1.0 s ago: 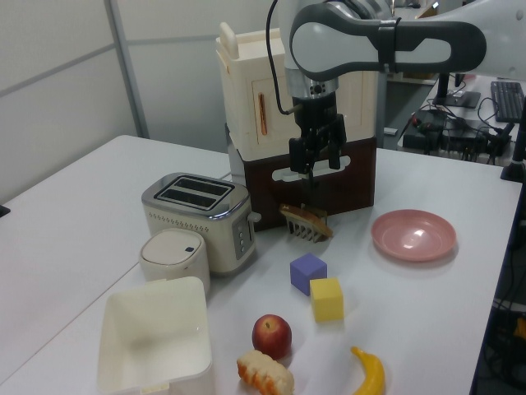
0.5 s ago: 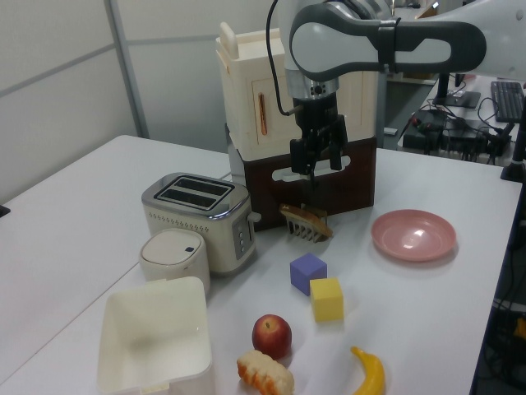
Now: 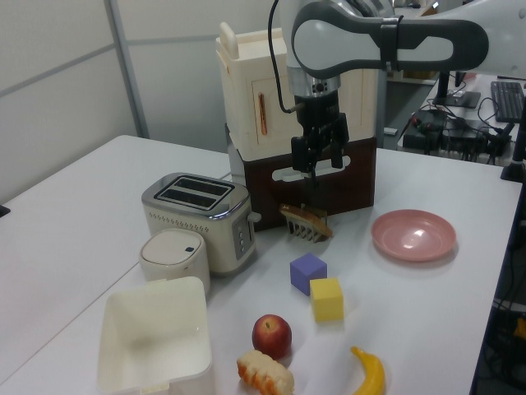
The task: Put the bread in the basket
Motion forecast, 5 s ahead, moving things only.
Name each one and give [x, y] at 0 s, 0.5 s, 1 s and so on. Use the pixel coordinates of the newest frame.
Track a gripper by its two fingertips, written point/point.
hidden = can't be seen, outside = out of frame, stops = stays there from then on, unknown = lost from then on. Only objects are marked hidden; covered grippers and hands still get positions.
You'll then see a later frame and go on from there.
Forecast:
golden bread roll: [265, 374] [265, 374] [265, 374] [265, 374] [265, 374] [265, 374] [265, 374] [265, 374] [265, 374] [265, 374] [267, 344]
gripper: [336, 169]/[312, 188] [337, 169]/[313, 188] [337, 168]/[313, 188] [337, 168]/[313, 187] [341, 170]/[317, 190] [341, 191]/[320, 213] [336, 227]/[320, 253] [288, 292]/[259, 324] [281, 347]/[254, 383] [287, 373]/outside [290, 336]/[286, 343]

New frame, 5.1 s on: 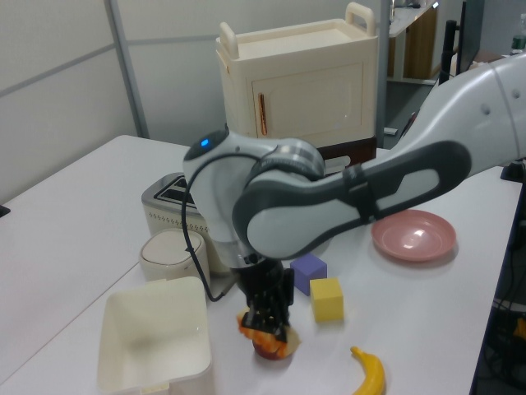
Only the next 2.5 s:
golden bread roll: [268, 332] [236, 388] hidden hidden hidden hidden
gripper: [286, 334]/[283, 339] outside outside [285, 278]/[252, 315] [332, 181]/[307, 203] [344, 165]/[318, 185]

